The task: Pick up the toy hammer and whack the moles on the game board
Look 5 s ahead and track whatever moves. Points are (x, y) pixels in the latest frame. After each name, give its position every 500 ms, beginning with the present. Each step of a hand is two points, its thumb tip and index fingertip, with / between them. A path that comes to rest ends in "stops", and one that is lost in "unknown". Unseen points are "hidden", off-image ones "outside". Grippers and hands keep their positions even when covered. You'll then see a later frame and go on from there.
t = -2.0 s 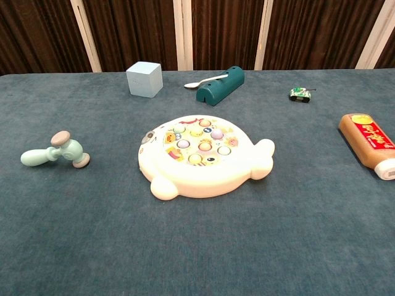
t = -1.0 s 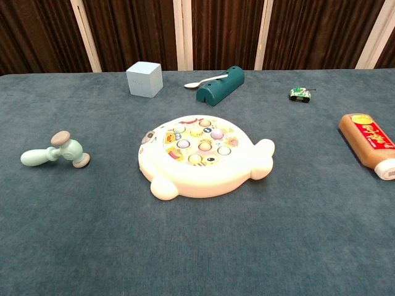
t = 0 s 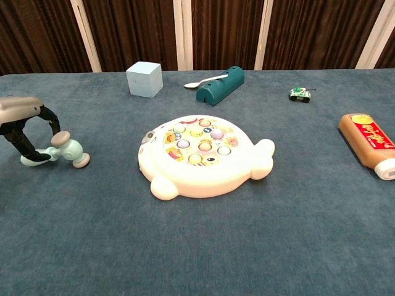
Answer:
mint green toy hammer: (58, 152) (58, 152) (58, 151) (59, 149) (60, 144) (64, 138) (75, 115) (116, 94) (152, 95) (157, 102) (159, 109)
five-fingered robot hand: (50, 157)/(57, 136) (57, 158)/(62, 136) (63, 157)/(67, 139) (65, 155)/(68, 139) (65, 149)/(66, 136) (70, 144)/(67, 131) (81, 120)/(77, 109) (122, 99)/(118, 89) (159, 100)/(155, 90) (164, 106)/(161, 95) (166, 113)/(164, 102)

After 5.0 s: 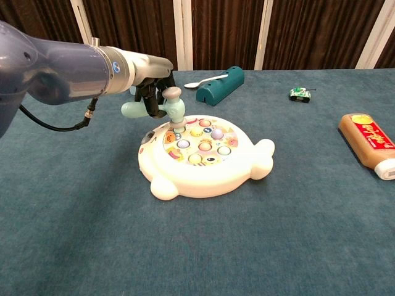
mint green toy hammer: (159, 109) (159, 113) (174, 105) (179, 107) (177, 112) (180, 113) (169, 97) (109, 110) (61, 141) (59, 152) (58, 157)
five-fingered robot hand: (166, 113)/(164, 102) (165, 118)/(163, 106) (179, 110)/(176, 99) (184, 112)/(182, 101) (182, 117)/(182, 104) (185, 118)/(186, 105) (174, 103)/(173, 90) (113, 115)/(112, 102) (65, 147)/(67, 134) (62, 158)/(66, 144) (60, 167)/(67, 149)

